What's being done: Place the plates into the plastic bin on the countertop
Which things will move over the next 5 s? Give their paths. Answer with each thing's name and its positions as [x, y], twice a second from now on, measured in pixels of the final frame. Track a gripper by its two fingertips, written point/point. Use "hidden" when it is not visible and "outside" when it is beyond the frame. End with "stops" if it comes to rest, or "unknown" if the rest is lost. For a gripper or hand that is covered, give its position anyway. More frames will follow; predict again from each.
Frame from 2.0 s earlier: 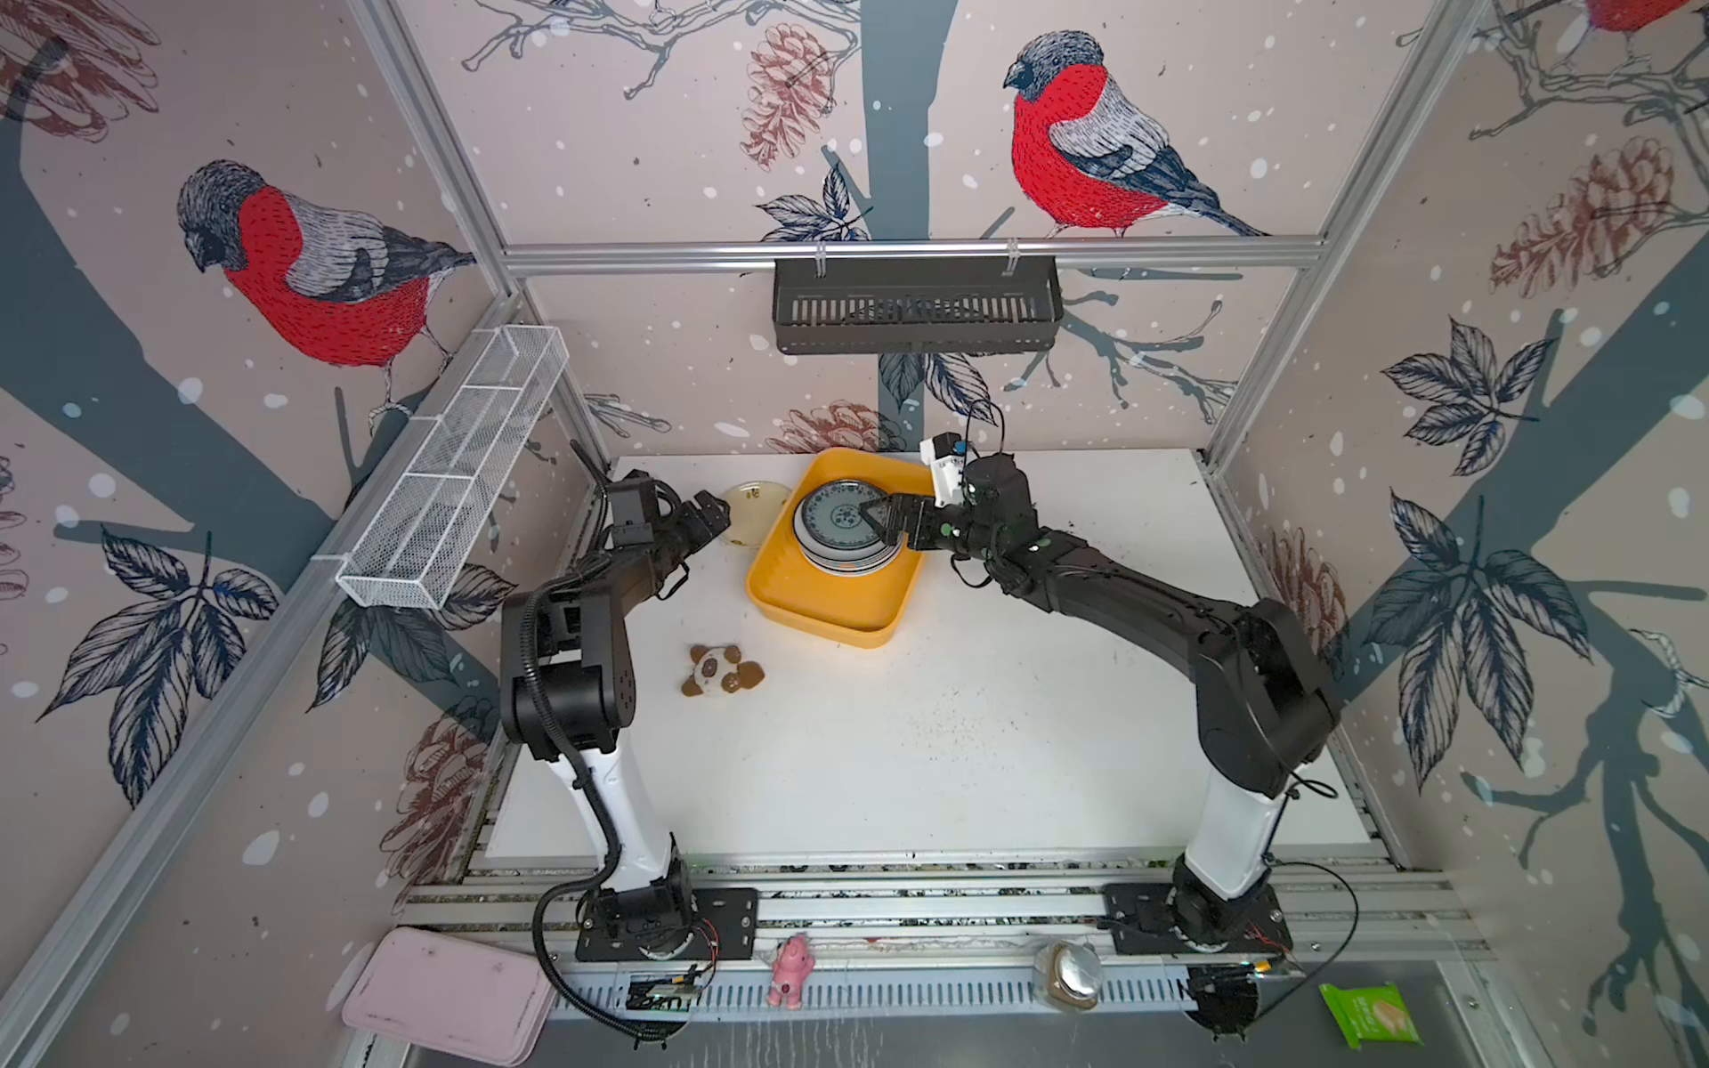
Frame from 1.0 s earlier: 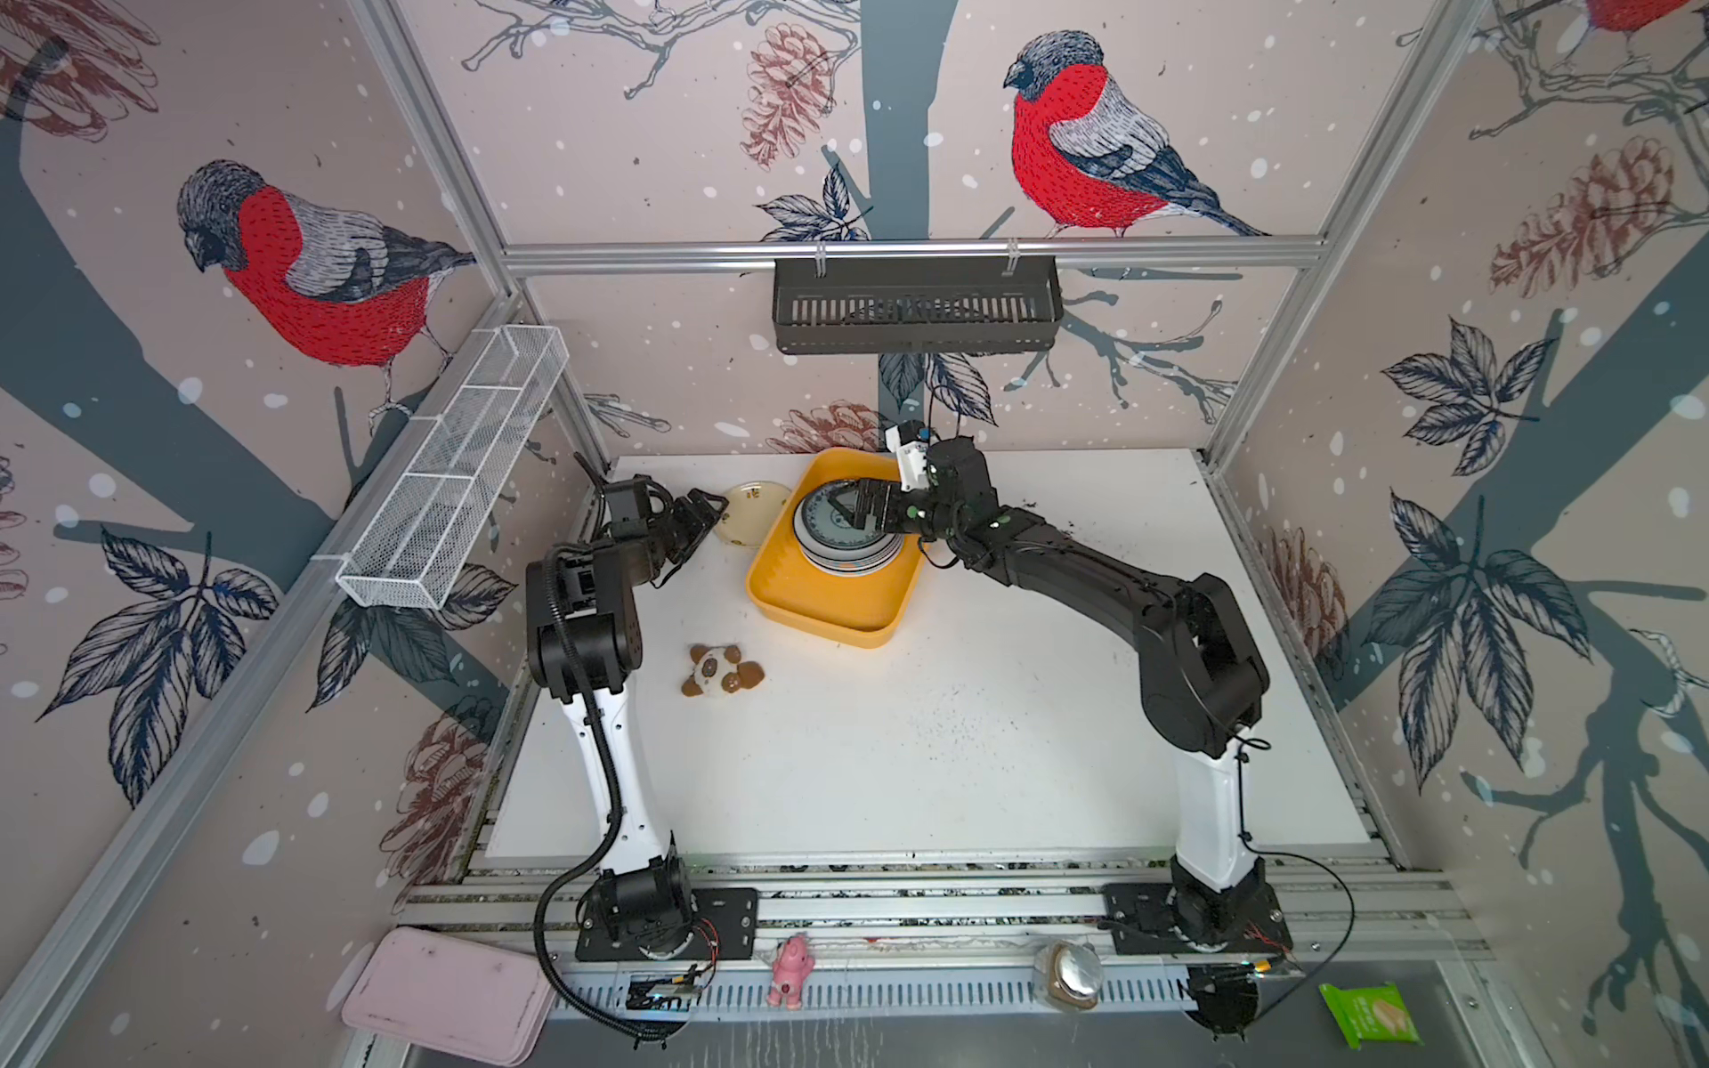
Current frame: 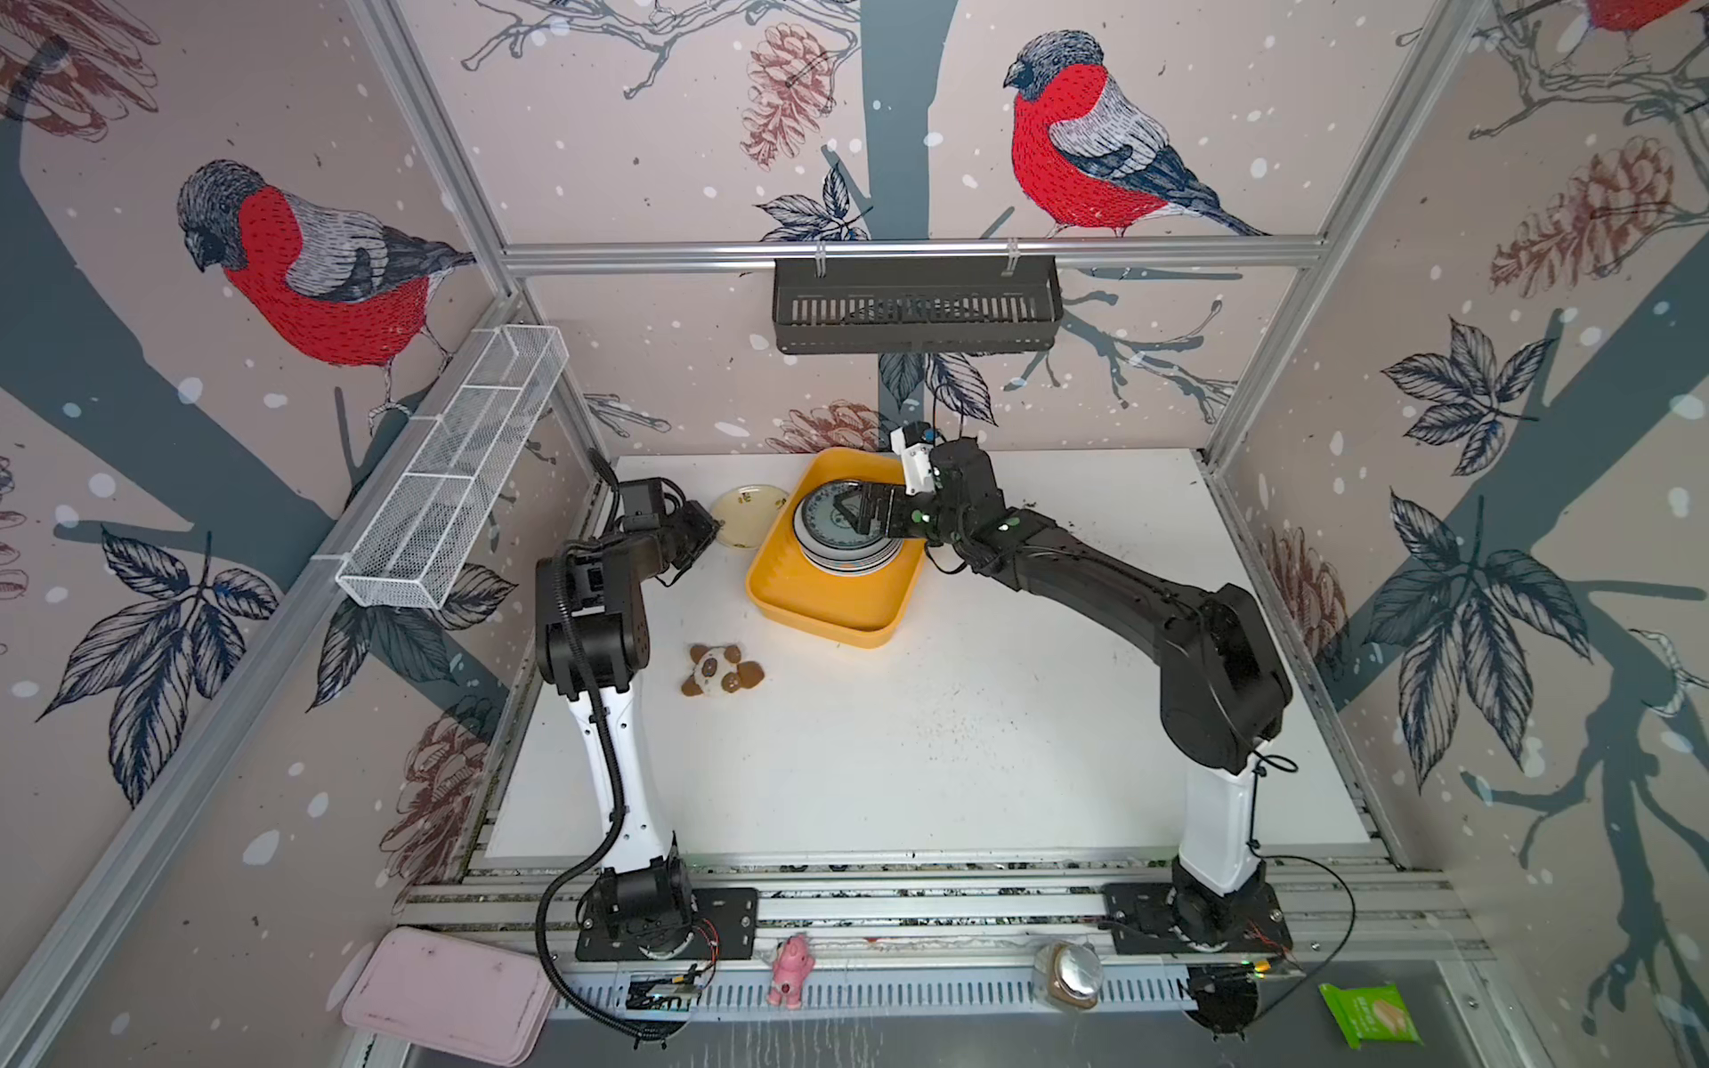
cream plate: [753, 515] [724, 497] [740, 497] [774, 512] [798, 511] [822, 504] [848, 502] stops
robot's left gripper: [716, 527]/[718, 525] [686, 508]/[688, 506] [698, 508]/[700, 506] [736, 528]/[738, 526] [753, 515]/[755, 513] [775, 508]/[778, 507] [806, 503]/[808, 502] [813, 502]/[815, 501] [813, 507]/[815, 505] [807, 510]/[813, 505] [794, 507]/[824, 488]
robot's right gripper: [839, 496]/[883, 499] [862, 519]/[909, 518] [900, 553]/[947, 548] [951, 574]/[997, 567] [976, 571]/[1023, 568] [1017, 565]/[1064, 567] [1032, 560]/[1079, 566] [1024, 550]/[1070, 559] stops

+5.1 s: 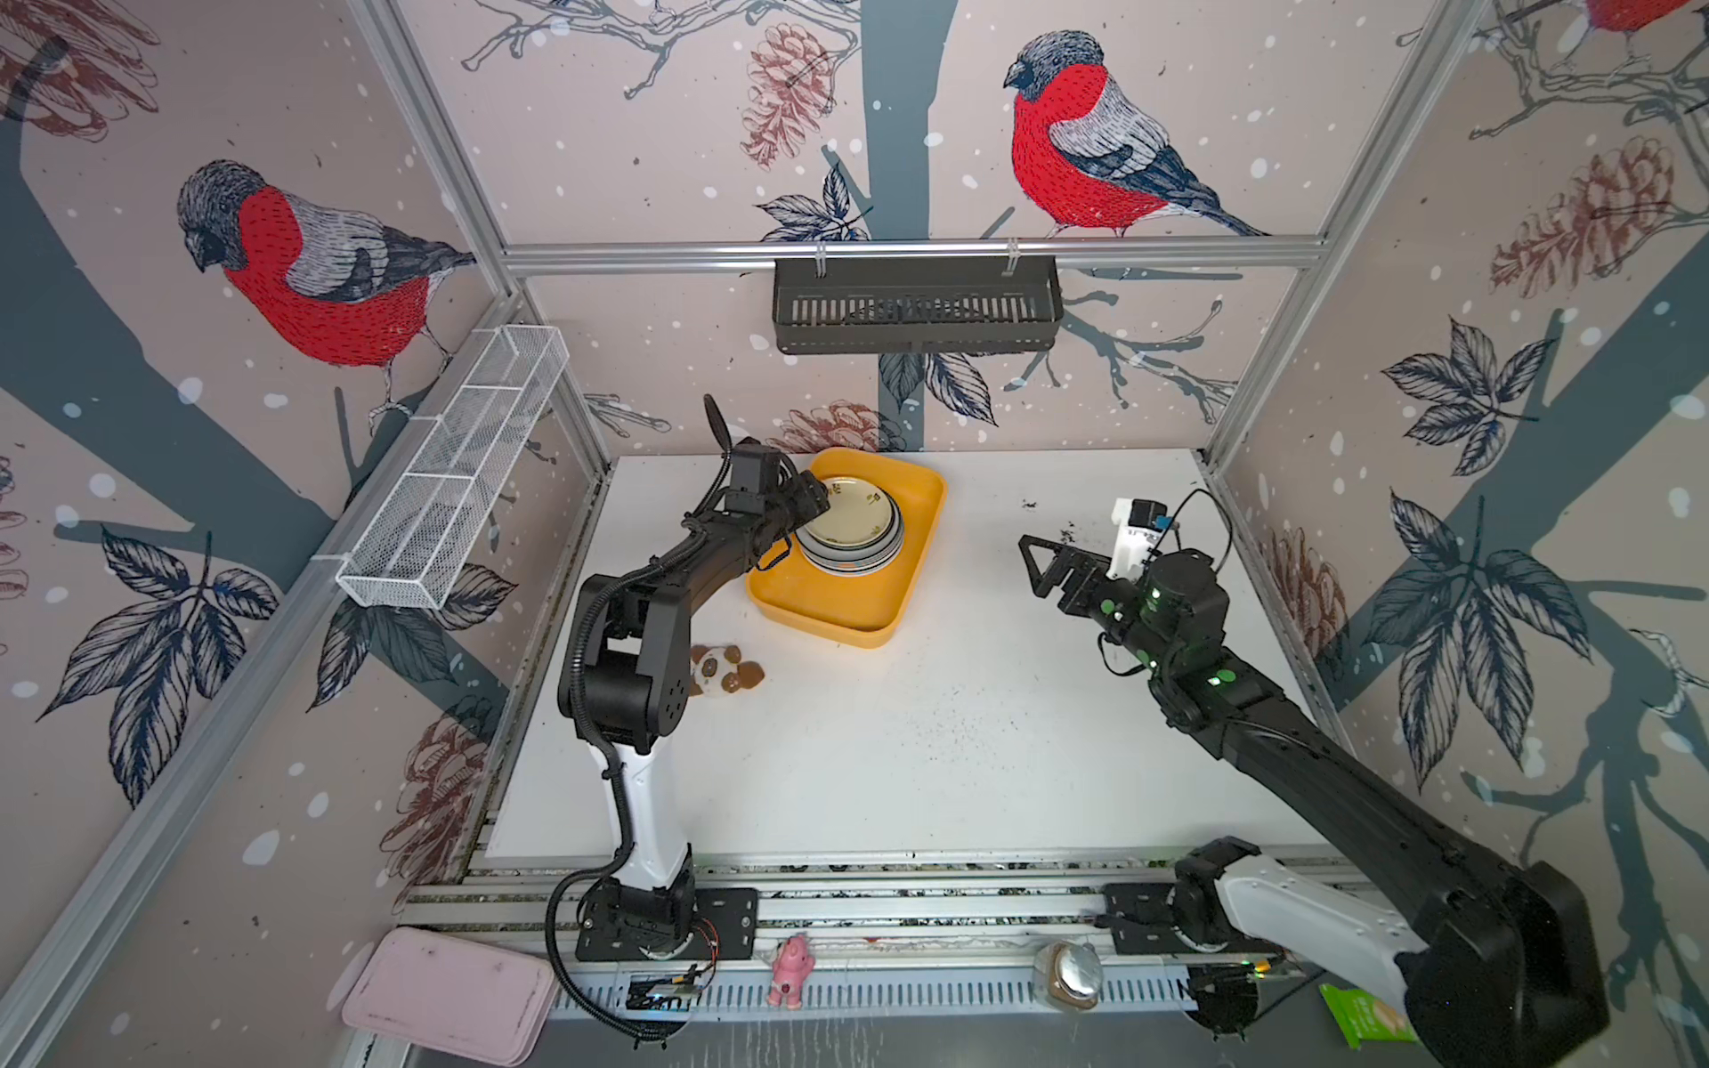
robot's left gripper: [792, 509]/[825, 489] [788, 511]/[831, 489] [769, 514]/[820, 495] [707, 537]/[770, 527] [659, 574]/[726, 556] [638, 616]/[705, 596] [632, 622]/[698, 604] [650, 612]/[715, 602] [658, 600]/[722, 593] stops
robot's right gripper: [1025, 538]/[1068, 550] [1044, 552]/[1087, 566] [1046, 566]/[1088, 579] [1125, 598]/[1172, 621] [1213, 627]/[1269, 665] [1204, 608]/[1274, 652] [1235, 626]/[1298, 676] [1188, 614]/[1255, 644] [1160, 587]/[1229, 602] [1131, 594]/[1197, 605] [1139, 588]/[1205, 602]

